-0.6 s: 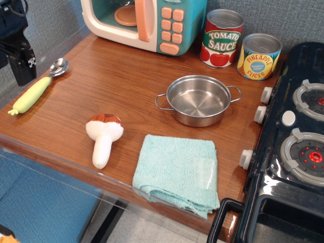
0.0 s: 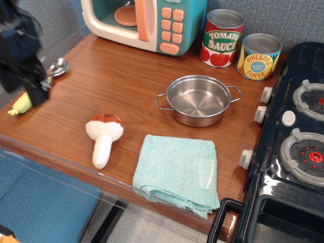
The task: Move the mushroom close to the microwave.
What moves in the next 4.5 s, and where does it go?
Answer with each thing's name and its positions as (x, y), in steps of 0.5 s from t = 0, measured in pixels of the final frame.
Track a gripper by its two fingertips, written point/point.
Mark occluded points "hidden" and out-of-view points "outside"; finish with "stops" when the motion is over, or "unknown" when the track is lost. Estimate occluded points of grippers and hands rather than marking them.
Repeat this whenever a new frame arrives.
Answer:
plush mushroom: (104, 136) (104, 136) (104, 136) (104, 134) (106, 130) (114, 103) (125, 66) stops
black gripper: (11, 91)/(38, 104) (50, 105)/(81, 117) (88, 118)/(123, 130) (93, 123)/(123, 134) (98, 117)/(112, 125) (106, 90)/(115, 96) (118, 54)/(125, 59) (121, 53)/(131, 58) (115, 46)/(133, 55) (104, 32)/(131, 44)

